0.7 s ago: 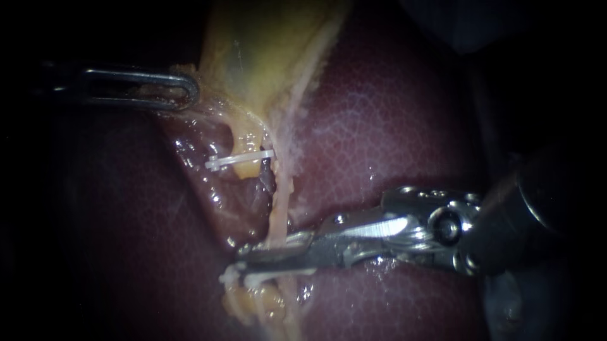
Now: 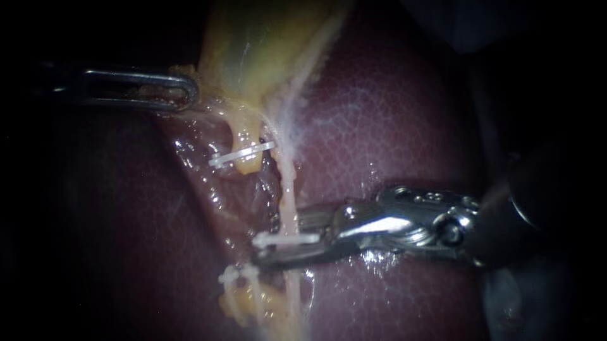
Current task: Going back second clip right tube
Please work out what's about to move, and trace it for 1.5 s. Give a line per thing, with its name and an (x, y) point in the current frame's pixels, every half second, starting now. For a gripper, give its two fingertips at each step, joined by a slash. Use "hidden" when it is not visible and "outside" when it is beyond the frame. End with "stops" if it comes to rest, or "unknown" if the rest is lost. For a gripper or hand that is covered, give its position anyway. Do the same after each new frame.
thin pale pink tube: (289, 220) (289, 220) (294, 222) (302, 225)
yellow-green gallbladder: (267, 56) (267, 56) (272, 59) (281, 63)
left gripper: (197, 94)/(193, 87) (197, 94)/(193, 87) (209, 100)/(205, 93) (228, 110)/(223, 102)
right gripper: (257, 240)/(254, 260) (329, 187)/(327, 247) (362, 164)/(360, 232) (366, 164)/(363, 232)

